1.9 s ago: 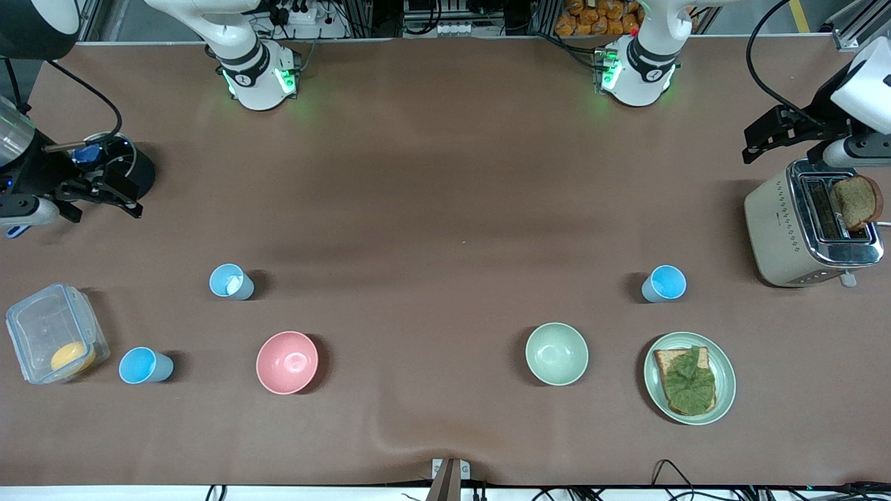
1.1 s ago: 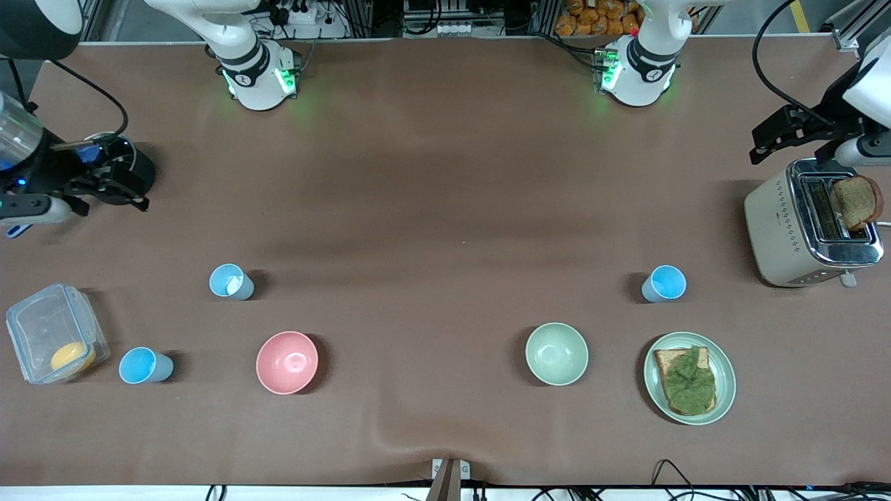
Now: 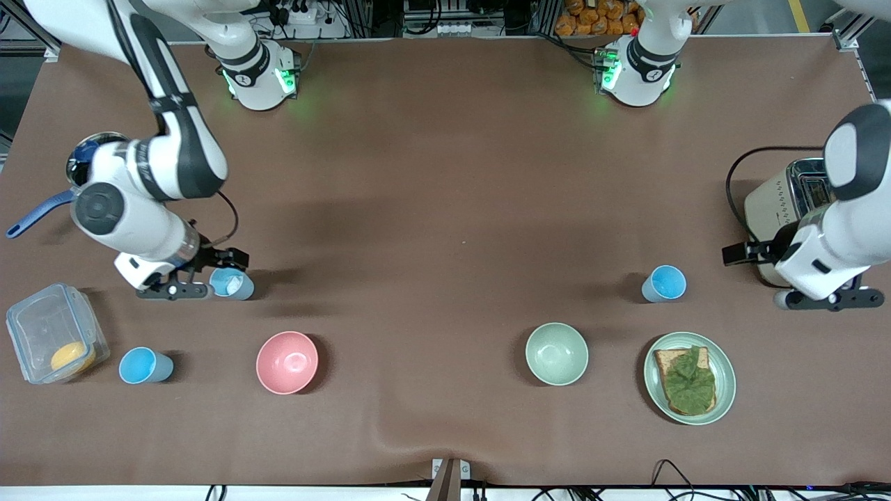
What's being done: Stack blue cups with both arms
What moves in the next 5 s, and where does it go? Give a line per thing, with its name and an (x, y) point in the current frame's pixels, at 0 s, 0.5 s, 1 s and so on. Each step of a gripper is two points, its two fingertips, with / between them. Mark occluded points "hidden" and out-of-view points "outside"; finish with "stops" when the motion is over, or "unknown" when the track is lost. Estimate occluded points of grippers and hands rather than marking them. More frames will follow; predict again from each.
pale blue cup: (231, 283) (231, 283) (231, 283) hidden hidden hidden hidden hidden (423, 248) stops
bright blue cup: (664, 284) (664, 284) (664, 284) (664, 282) (664, 282) (663, 284) (663, 285) (662, 286) (648, 294) (579, 284) (469, 237)
robot's left gripper: (727, 261)/(778, 259) (693, 271)/(735, 270) (689, 270)/(728, 267) (672, 270)/(710, 268) (667, 273)/(704, 271) (665, 276)/(702, 274) (657, 290)/(691, 288) (666, 292)/(677, 291) (667, 296)/(668, 296) (589, 283)/(591, 282) (482, 237)/(484, 237)
robot's right gripper: (201, 269)/(242, 268) (226, 282)/(265, 282) (243, 282)/(256, 282) (252, 282)/(253, 282) (337, 261)/(338, 261) (418, 253)/(419, 254) (433, 253)/(434, 253) (421, 247)/(444, 256) (356, 254)/(396, 268) (240, 266)/(285, 275) (144, 281)/(189, 281)

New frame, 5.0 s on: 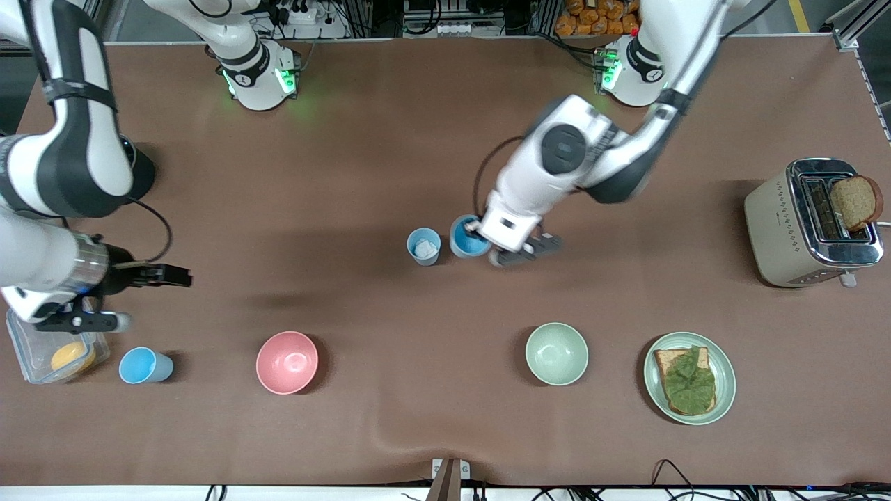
bright blue cup: (469, 237) (430, 230) (423, 239) stops
robot's left gripper: (482, 237)/(484, 237) (445, 227)/(446, 226) (439, 235)/(440, 235) (424, 237)/(443, 234) (458, 273)/(498, 260) (582, 301)/(623, 279) (733, 278)/(777, 254) (778, 202)/(830, 187) (749, 189)/(806, 184) stops
robot's right gripper: (144, 281)/(189, 281) (118, 252)/(163, 249) (108, 223)/(156, 219) (75, 220)/(127, 217) (75, 222)/(128, 218) (81, 222)/(135, 217) stops

